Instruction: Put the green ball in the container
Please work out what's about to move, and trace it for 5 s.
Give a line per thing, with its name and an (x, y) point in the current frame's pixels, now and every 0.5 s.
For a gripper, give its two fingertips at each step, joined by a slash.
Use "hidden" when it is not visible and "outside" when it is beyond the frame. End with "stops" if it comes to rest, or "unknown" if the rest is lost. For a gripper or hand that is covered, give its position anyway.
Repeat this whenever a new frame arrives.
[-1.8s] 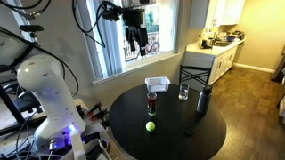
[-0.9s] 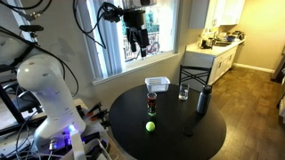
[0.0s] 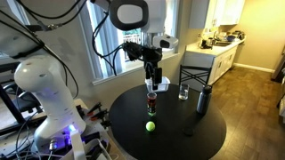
gripper: (155, 89)/(149, 80) (159, 104)/(154, 93) (164, 112)/(158, 102) (166, 115)/(159, 105) (164, 113)/(157, 103) (164, 113)/(158, 103) (163, 119)/(159, 108) (164, 122)/(160, 112) (163, 127)/(159, 117) (161, 125)/(157, 116) (155, 126)/(151, 117)

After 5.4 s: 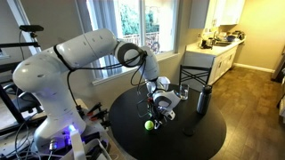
green tennis ball: (149, 125) (149, 125) (148, 124) (152, 123) (161, 118) (165, 110) (167, 101) (164, 92) (158, 89) (152, 90) (151, 91)
gripper: (153, 129)/(150, 120) (152, 129)/(149, 120) (150, 128)/(148, 121) (152, 127)/(150, 121) (165, 122)/(163, 116) (170, 116)/(168, 110) (169, 104)/(167, 98) (167, 94)/(163, 89) (161, 91)/(158, 86) (154, 92)/(150, 87) (153, 94)/(150, 89)

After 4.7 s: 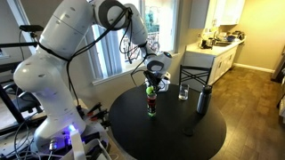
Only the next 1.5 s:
green tennis ball: (151, 91) (151, 92) (151, 94) (151, 99)

